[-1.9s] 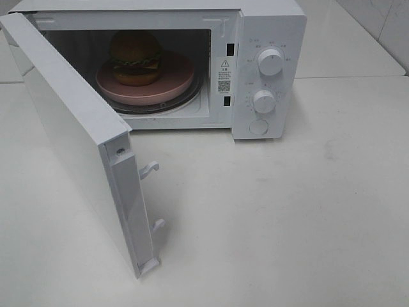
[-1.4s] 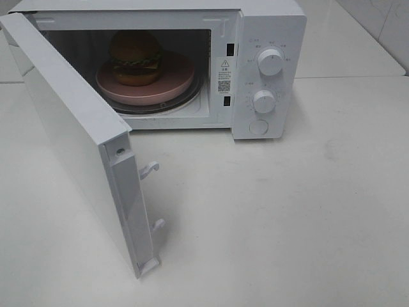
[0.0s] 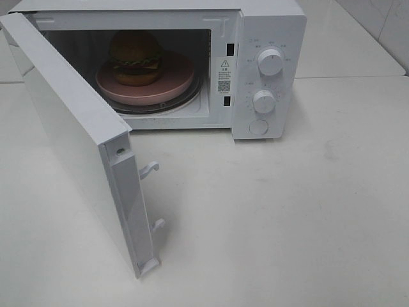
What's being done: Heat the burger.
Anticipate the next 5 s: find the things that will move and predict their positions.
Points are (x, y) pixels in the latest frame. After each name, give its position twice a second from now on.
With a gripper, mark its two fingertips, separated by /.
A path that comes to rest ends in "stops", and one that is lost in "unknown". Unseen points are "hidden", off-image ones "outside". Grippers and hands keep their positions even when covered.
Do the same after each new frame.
white microwave door: (82, 138) (82, 138) (82, 138) (82, 138) (82, 138) (82, 138) (88, 133) (106, 117) (125, 95) (128, 81) (128, 78)
left gripper: outside outside outside outside outside outside (40, 113)/(44, 118) (85, 107)/(90, 111) (120, 75)/(125, 79) (142, 60)/(148, 62) (164, 64)/(169, 66)

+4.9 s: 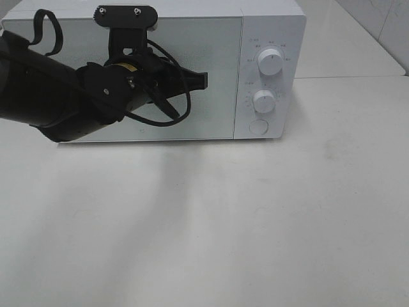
left gripper: (160, 61)/(166, 63) (176, 77)/(182, 79) (113, 84)/(119, 86) (51, 91)/(57, 92) (13, 95)/(19, 97) outside outside outside outside outside outside

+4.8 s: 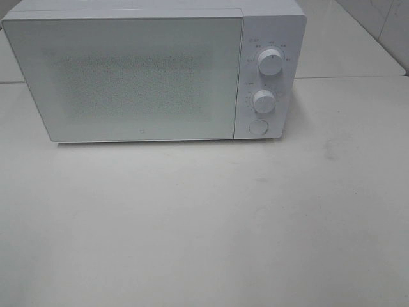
right gripper: outside outside outside outside outside outside (366, 78)/(406, 78) (327, 97)/(385, 97) (290, 126)/(344, 127) (262, 126)/(313, 127) (253, 120)/(301, 121)

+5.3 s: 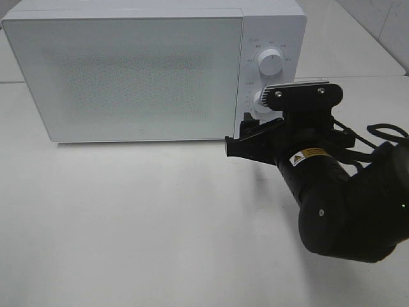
right gripper: (247, 116)/(293, 117) (246, 104)/(286, 105) (248, 102)/(283, 103) (250, 101)/(279, 102) (252, 100)/(276, 101) (253, 99)/(275, 103) (254, 97)/(274, 106) (256, 94)/(272, 109) (260, 92)/(268, 111) (264, 91)/(265, 111) (266, 91)/(262, 111)

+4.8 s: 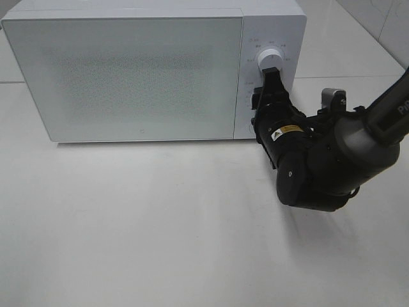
right gripper: (265, 91)/(263, 111) (267, 91)/(261, 111) (267, 91)/(259, 112) (268, 90)/(259, 113) (271, 87)/(261, 120) (262, 92)/(266, 131) (246, 107)/(277, 137) (262, 155)/(275, 137) (316, 169)/(328, 136) outside outside

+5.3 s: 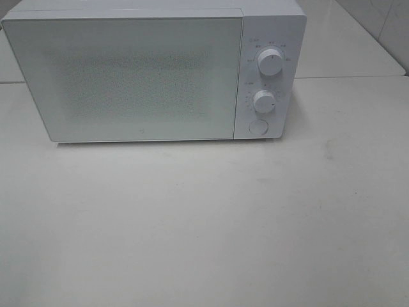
right gripper: outside outside outside outside outside outside outside outside (351, 98)/(407, 95) (311, 112)/(365, 111) (271, 125)/(323, 126)

